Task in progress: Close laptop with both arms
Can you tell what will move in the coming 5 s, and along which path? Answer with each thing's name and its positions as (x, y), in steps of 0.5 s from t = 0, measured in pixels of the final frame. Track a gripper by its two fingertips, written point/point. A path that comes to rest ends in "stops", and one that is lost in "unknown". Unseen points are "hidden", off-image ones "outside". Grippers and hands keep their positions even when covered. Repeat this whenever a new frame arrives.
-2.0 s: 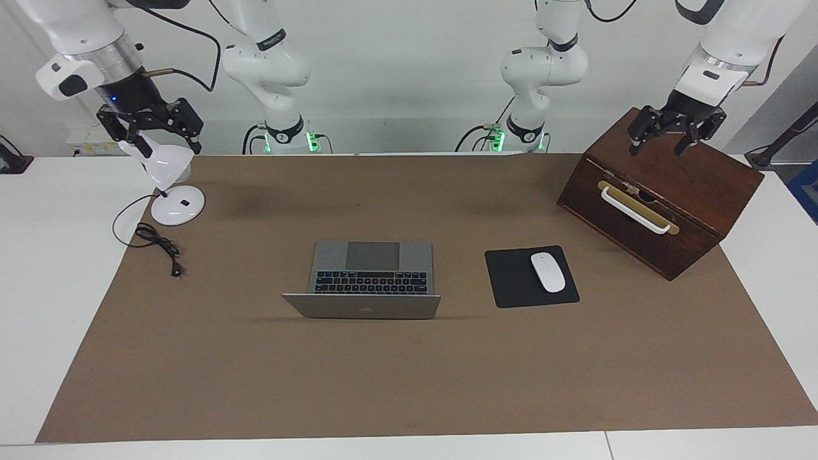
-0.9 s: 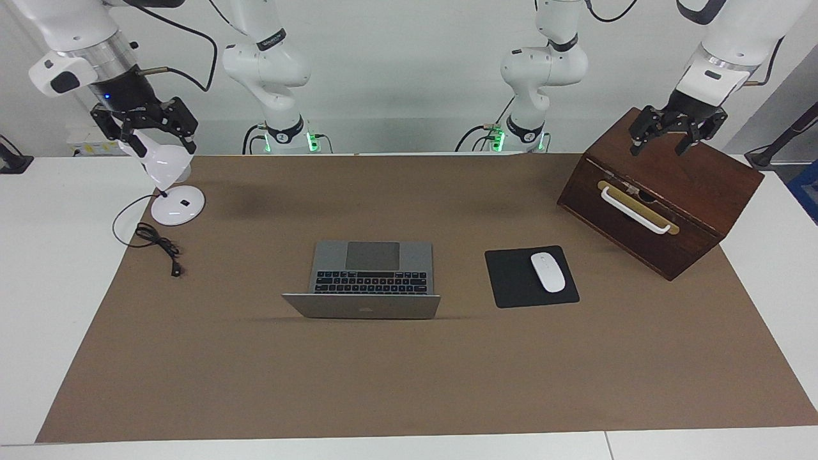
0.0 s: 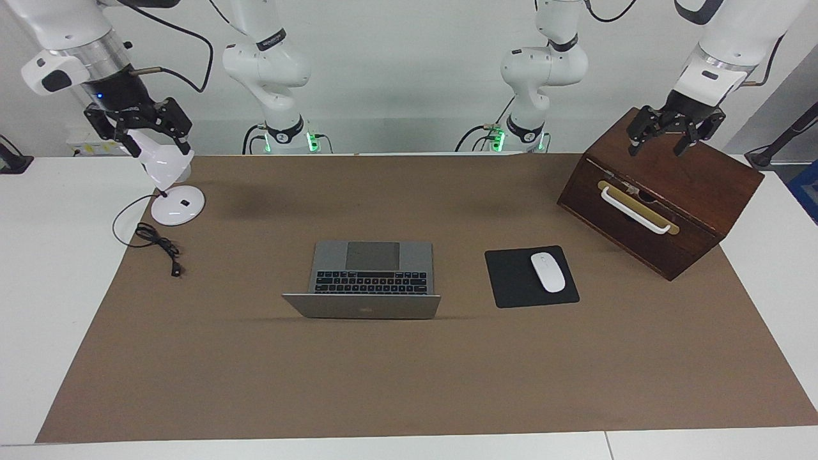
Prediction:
robot's left gripper: (635, 152)/(676, 152) (643, 156)/(667, 155) (656, 158)/(657, 158) (652, 180)/(652, 180) (605, 195)/(605, 195) (563, 198)/(564, 198) (535, 207)/(536, 207) (499, 231)/(500, 231) (466, 244)/(467, 244) (444, 247)/(445, 247) (427, 250)/(427, 251)
robot's right gripper: (139, 154)/(185, 152) (139, 154)/(185, 152) (138, 155)/(184, 153) (138, 155)/(184, 153) (130, 155)/(176, 153) (131, 155)/(177, 153) (136, 160)/(180, 158) (132, 166)/(177, 164) (116, 202)/(144, 203) (119, 229)/(119, 229) (114, 302)/(115, 302)

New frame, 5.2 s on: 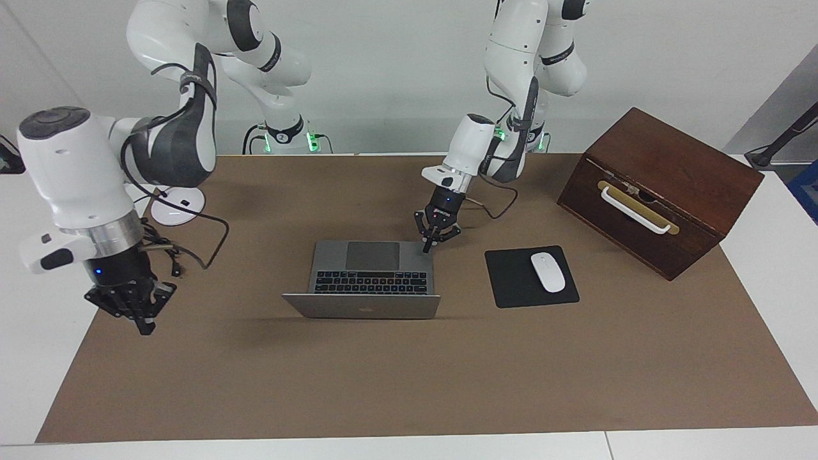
robot's right gripper: (148, 330)/(149, 330) (271, 354)/(272, 354) (303, 349)/(303, 349) (339, 313)/(340, 313) (343, 280)/(343, 280) (348, 257)/(348, 257) (346, 263)/(347, 263) (346, 267)/(346, 268) stops

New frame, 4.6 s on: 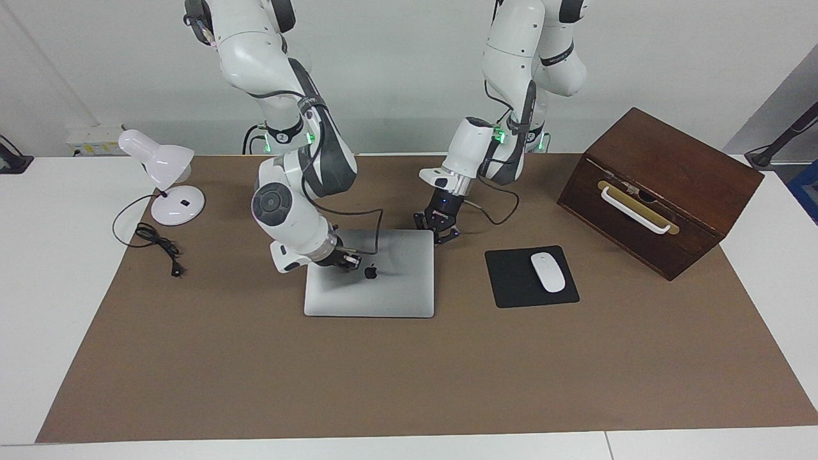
robot's left gripper: (424, 255)/(425, 255) (424, 255)/(425, 255) (425, 255)/(426, 255) (428, 257)/(429, 257) (438, 246)/(438, 246) (463, 212)/(463, 212) (518, 180)/(518, 180) (556, 172)/(586, 176) (612, 163)/(649, 162) (633, 161)/(672, 158) (625, 183)/(664, 180)
robot's right gripper: (347, 269)/(347, 269) (337, 270)/(337, 270) (254, 269)/(254, 269) (205, 240)/(228, 240) (157, 235)/(206, 233) (149, 227)/(198, 224) (150, 211)/(197, 212) (149, 197)/(196, 199) (141, 178)/(190, 179) (149, 173)/(197, 174) (161, 180)/(207, 180)

